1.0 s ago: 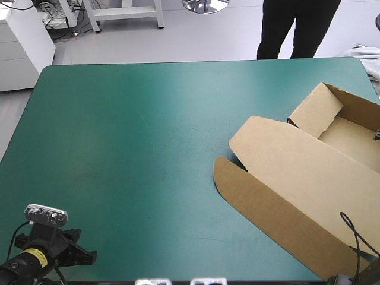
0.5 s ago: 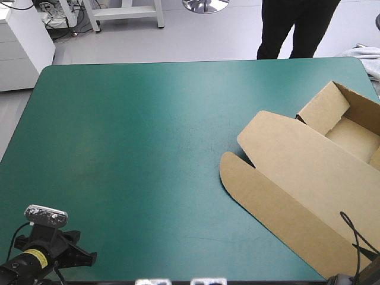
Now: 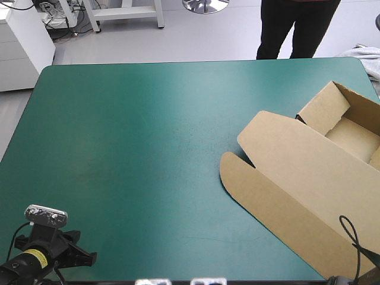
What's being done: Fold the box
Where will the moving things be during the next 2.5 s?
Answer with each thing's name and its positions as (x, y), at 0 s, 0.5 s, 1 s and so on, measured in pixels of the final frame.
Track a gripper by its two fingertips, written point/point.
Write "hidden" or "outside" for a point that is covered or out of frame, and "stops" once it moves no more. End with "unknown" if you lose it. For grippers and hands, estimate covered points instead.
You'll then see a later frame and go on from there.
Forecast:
right gripper: outside outside (348, 172)/(352, 171) (337, 194)/(342, 193) (327, 216)/(332, 215) (317, 237)/(322, 236)

